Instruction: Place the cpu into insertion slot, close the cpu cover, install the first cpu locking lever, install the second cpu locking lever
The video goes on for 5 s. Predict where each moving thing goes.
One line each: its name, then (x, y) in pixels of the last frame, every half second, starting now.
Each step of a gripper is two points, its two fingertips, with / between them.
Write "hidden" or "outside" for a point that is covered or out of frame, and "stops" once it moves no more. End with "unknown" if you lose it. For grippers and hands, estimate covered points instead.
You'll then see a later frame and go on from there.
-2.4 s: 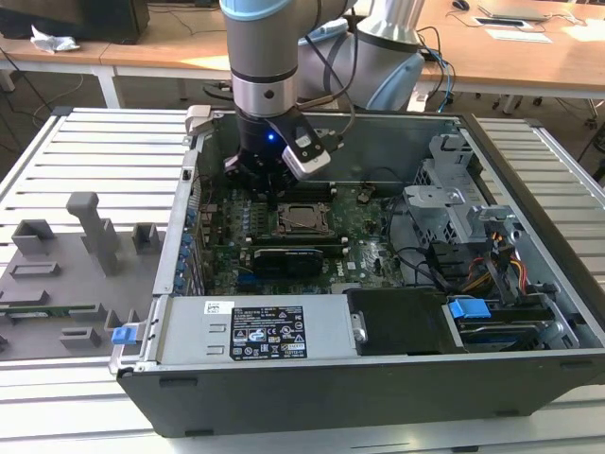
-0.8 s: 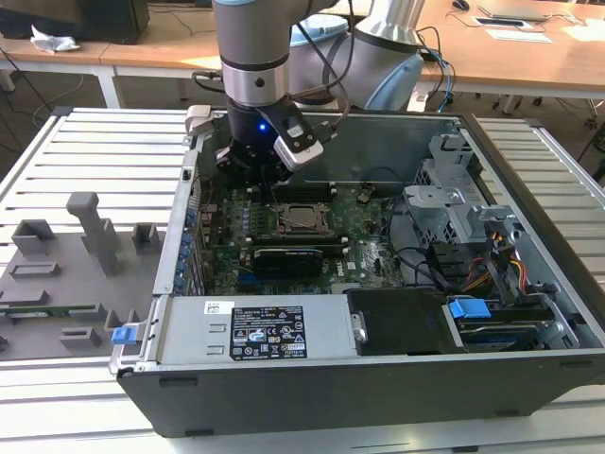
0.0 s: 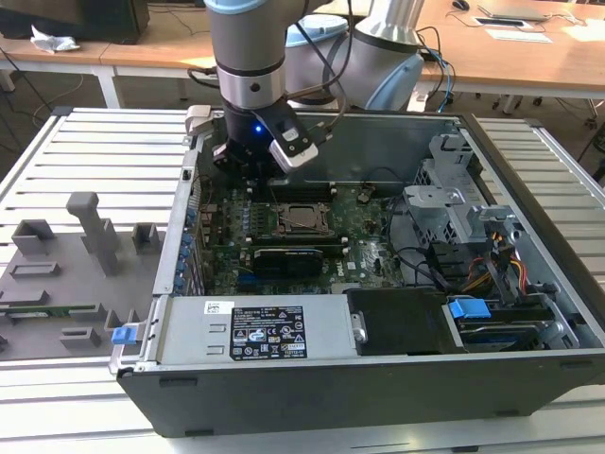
first metal CPU locking lever: (271, 193) (271, 193) (271, 193) (275, 193) (281, 194) (287, 194) (293, 195) stops
gripper: (264, 196)/(264, 196) (264, 192)/(263, 192) (259, 185)/(259, 185) (266, 182)/(265, 182) (281, 182)/(281, 182) (297, 182)/(296, 183) (304, 183)/(304, 183) (309, 184)/(309, 184) (309, 190)/(308, 190) stops

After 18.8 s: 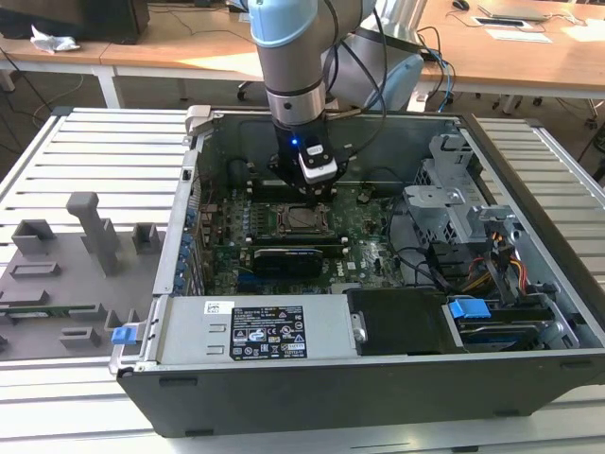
gripper: (314, 204)/(314, 204) (315, 204)/(314, 204) (316, 194)/(316, 194) (316, 190)/(316, 190) (312, 191)/(312, 190) (304, 192)/(304, 192) (304, 195)/(304, 195) (306, 203)/(305, 203) (306, 208)/(306, 207) stops

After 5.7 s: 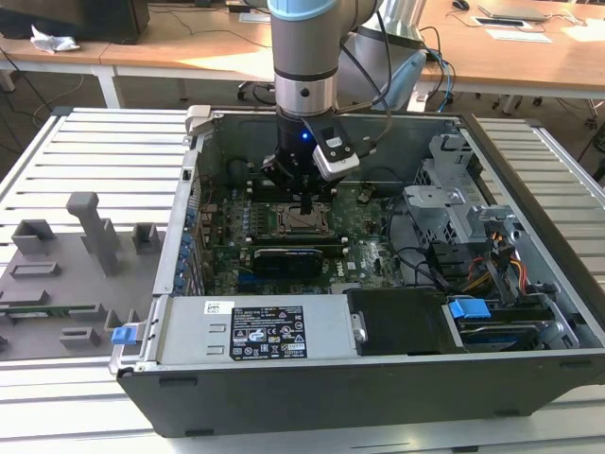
gripper: (308, 213)/(307, 213) (308, 213)/(307, 213) (308, 213)/(307, 213) (308, 208)/(308, 208) (309, 206)/(308, 206) (310, 218)/(310, 218) (310, 223)/(310, 223) (308, 223)/(307, 223) (303, 224)/(302, 224) (300, 226)/(299, 226) (297, 230)/(297, 230)

